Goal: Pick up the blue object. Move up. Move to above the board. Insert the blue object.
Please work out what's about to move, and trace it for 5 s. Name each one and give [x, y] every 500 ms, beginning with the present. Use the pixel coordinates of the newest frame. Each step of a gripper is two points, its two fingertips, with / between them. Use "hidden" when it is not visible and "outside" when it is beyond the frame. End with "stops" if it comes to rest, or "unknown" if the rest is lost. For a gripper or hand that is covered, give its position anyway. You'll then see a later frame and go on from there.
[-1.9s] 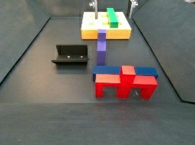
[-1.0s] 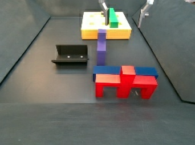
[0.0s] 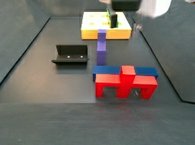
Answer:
long blue bar: [125, 74] [125, 74] [125, 74] [125, 74] [125, 74] [125, 74] [125, 73] [126, 72] [124, 71] [123, 66] [127, 46]
gripper: [113, 27]/[132, 37] [115, 39]/[126, 51] [122, 47]/[130, 62] [125, 52]/[132, 68] [130, 58]/[136, 75] [130, 63]/[136, 79] [132, 67]/[134, 74] [132, 66]/[135, 74] [132, 66]/[134, 73] [130, 62]/[132, 69] [137, 37]/[140, 44]

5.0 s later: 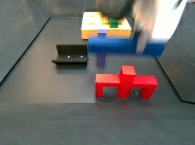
long blue bar: [127, 46] [149, 0] hidden hidden hidden hidden hidden hidden hidden [99, 3] [99, 12]
gripper: [137, 37]/[140, 44] outside outside outside outside outside outside outside outside outside [93, 9]/[99, 9]

